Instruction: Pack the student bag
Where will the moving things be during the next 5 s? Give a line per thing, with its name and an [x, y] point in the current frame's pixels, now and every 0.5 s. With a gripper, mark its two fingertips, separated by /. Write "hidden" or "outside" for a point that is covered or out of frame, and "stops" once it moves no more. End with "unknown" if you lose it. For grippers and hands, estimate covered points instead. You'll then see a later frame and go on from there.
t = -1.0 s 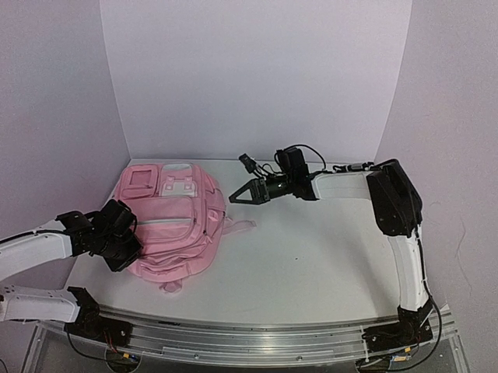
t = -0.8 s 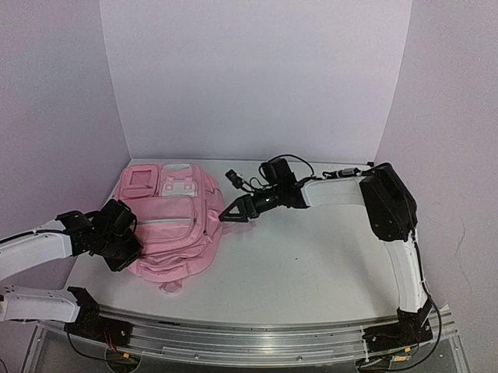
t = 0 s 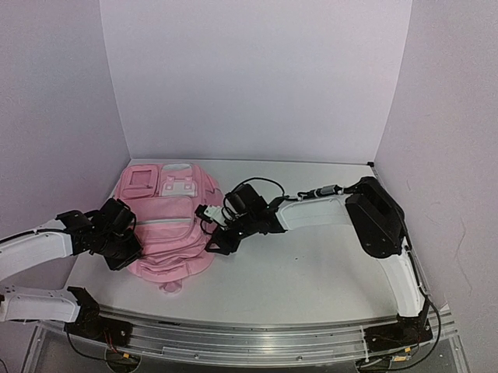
pink backpack: [170, 221] [170, 221] [170, 221] [177, 219] [187, 215] [212, 217] [236, 220] [237, 219] stops
robot's left gripper: [137, 256]/[138, 255] [137, 256]/[138, 255] [139, 256]/[140, 255] [147, 250]/[148, 250] [147, 245]/[148, 245] [147, 220]/[154, 216] [152, 244]/[174, 226] [194, 262]/[201, 256] [200, 253]/[201, 252] [157, 215]/[183, 193] [98, 216]/[121, 198]
robot's right gripper: [207, 249]/[214, 237] [207, 244]/[209, 240] [215, 233]/[216, 231] [215, 201]/[216, 200] [217, 196]/[218, 195] [267, 230]/[268, 230] [268, 246]/[268, 245] [260, 253]/[261, 252] [292, 218]/[297, 216] [338, 200]/[367, 198] [394, 224]/[421, 232]

